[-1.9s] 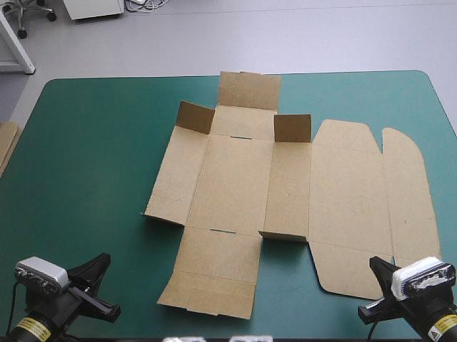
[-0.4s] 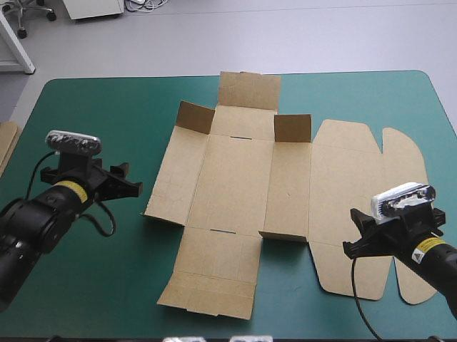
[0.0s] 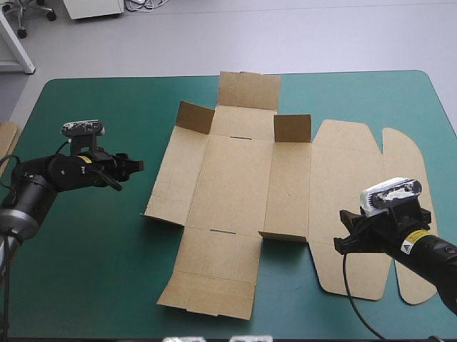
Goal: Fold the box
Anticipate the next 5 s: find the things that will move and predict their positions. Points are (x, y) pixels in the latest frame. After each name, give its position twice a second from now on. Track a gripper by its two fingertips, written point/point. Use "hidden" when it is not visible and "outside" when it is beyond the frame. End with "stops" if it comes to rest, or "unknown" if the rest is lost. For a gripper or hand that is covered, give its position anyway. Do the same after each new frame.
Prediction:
brown cardboard box: (289, 201) (289, 201) (289, 201) (290, 201) (295, 203) (272, 207) (250, 203) (222, 199) (207, 197) (228, 197) (246, 200)
left gripper: (123, 154)/(129, 157) (155, 181)/(147, 184) (169, 189)/(160, 193) (171, 194)/(168, 196) (180, 190)/(177, 193) (163, 173)/(160, 176) (159, 159)/(155, 159) (155, 138)/(153, 136) (159, 124)/(158, 119) (185, 127)/(184, 123) (204, 136)/(203, 131)
right gripper: (340, 213)/(343, 210) (340, 215)/(343, 213) (339, 216)/(343, 214) (339, 216)/(343, 213) (339, 215)/(343, 212) (339, 208)/(342, 205) (337, 202)/(340, 199) (333, 199)/(337, 196) (336, 196)/(340, 193) (359, 189)/(363, 186) (380, 178)/(384, 176)

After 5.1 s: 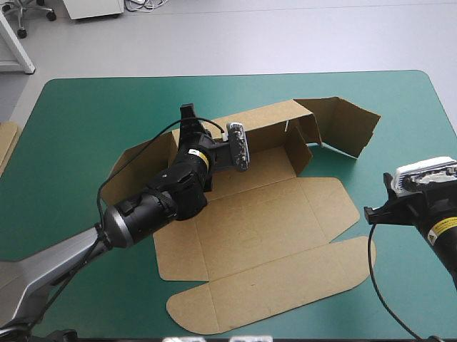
brown cardboard box: (248, 202) (243, 202) (248, 206) (248, 206) (248, 206) (249, 208) (250, 210) (252, 210) (255, 212) (256, 212) (261, 210)
left gripper: (206, 138)/(204, 134) (207, 146)/(205, 141) (210, 147)/(208, 143) (210, 147)/(208, 143) (210, 147)/(209, 142) (211, 146)/(209, 142) (212, 146)/(210, 142) (213, 145)/(212, 141) (217, 143)/(216, 139) (219, 144)/(218, 139) (222, 143)/(222, 138)
right gripper: (383, 176)/(388, 173) (401, 157)/(406, 154) (374, 103)/(379, 100) (372, 83)/(376, 80) (352, 87)/(355, 84) (338, 102)/(340, 99) (336, 117)/(338, 113) (352, 131)/(353, 127) (342, 157)/(343, 152) (329, 170)/(339, 161) (313, 173)/(326, 158)

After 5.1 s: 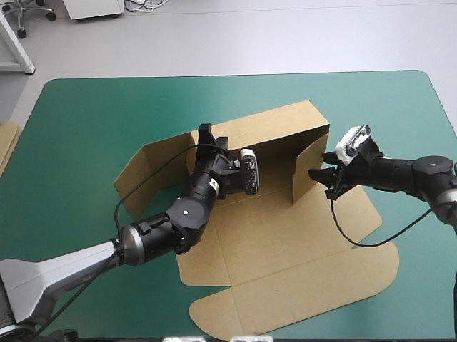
left gripper: (224, 143)/(223, 138) (224, 143)/(223, 138) (224, 143)/(223, 138) (224, 143)/(223, 138) (224, 143)/(223, 138) (225, 145)/(224, 139) (235, 155)/(233, 141) (245, 165)/(241, 144) (258, 172)/(245, 152) (174, 162)/(155, 152) (45, 152)/(23, 150)
right gripper: (308, 173)/(322, 157) (311, 167)/(326, 151) (318, 156)/(336, 140) (309, 150)/(331, 133) (302, 148)/(326, 133) (309, 140)/(329, 130) (310, 139)/(327, 130) (311, 138)/(325, 131) (311, 139)/(321, 134) (312, 140)/(318, 136) (313, 141)/(318, 138)

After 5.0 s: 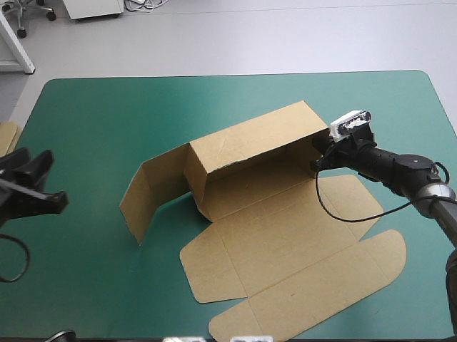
brown cardboard box: (269, 214) (269, 214) (269, 214) (269, 214) (271, 214) (275, 216) (280, 217) (284, 219) (289, 221) (289, 219) (285, 213)
left gripper: (50, 152)/(25, 149) (30, 143)/(28, 142) (85, 114)/(81, 114) (74, 142)/(71, 140) (75, 162)/(73, 160) (83, 166)/(80, 164) (87, 168)/(85, 166) (88, 169)/(86, 167) (89, 169)/(87, 167) stops
right gripper: (313, 141)/(318, 138) (313, 141)/(318, 138) (312, 142)/(317, 138) (312, 142)/(317, 138) (318, 141)/(323, 137) (328, 138)/(333, 136) (334, 136)/(340, 134) (334, 133)/(340, 131) (333, 130)/(340, 128) (334, 130)/(343, 127) (331, 138)/(343, 134)

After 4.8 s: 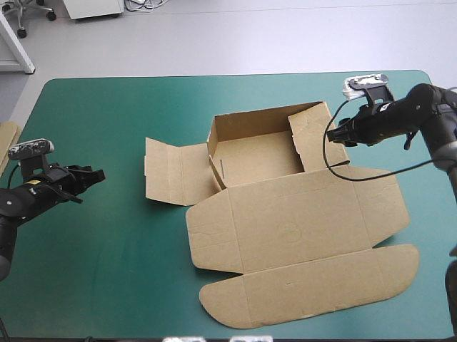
brown cardboard box: (285, 214) (285, 213) (285, 213) (285, 213) (286, 204) (286, 194) (287, 184) (282, 173) (282, 167) (285, 166) (288, 165)
left gripper: (91, 169)/(89, 167) (94, 170)/(91, 168) (94, 170)/(91, 168) (94, 170)/(91, 168) (94, 170)/(91, 168) (94, 170)/(92, 168) (95, 170)/(92, 167) (105, 174)/(102, 171) (123, 165)/(121, 162) (147, 148)/(145, 145) (170, 131)/(170, 129)
right gripper: (337, 133)/(348, 128) (322, 145)/(337, 141) (319, 143)/(336, 140) (317, 140)/(336, 139) (323, 133)/(338, 132) (330, 126)/(340, 125) (336, 119)/(343, 118) (343, 104)/(349, 102) (346, 97)/(352, 95) (346, 95)/(353, 93) (347, 93)/(353, 91)

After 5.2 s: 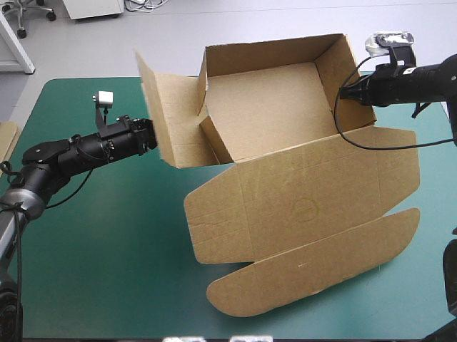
brown cardboard box: (289, 165) (299, 168) (300, 168) (297, 172) (296, 173) (290, 174) (277, 175) (264, 188) (257, 192) (236, 197) (247, 206)
left gripper: (183, 125)/(182, 123) (205, 112)/(204, 108) (208, 108)/(207, 103) (218, 112)/(217, 107) (231, 114)/(231, 108) (228, 112)/(231, 103) (207, 113)/(221, 98) (188, 124)/(209, 110) (180, 126)/(193, 119) (170, 128)/(176, 126) (184, 139)/(189, 138)
right gripper: (347, 93)/(353, 90) (347, 93)/(353, 90) (348, 93)/(354, 91) (343, 95)/(349, 93) (343, 95)/(349, 93) (340, 97)/(346, 95) (330, 101)/(336, 100) (312, 112)/(319, 111) (308, 115)/(314, 114) (294, 127)/(301, 126) (298, 136)/(304, 135)

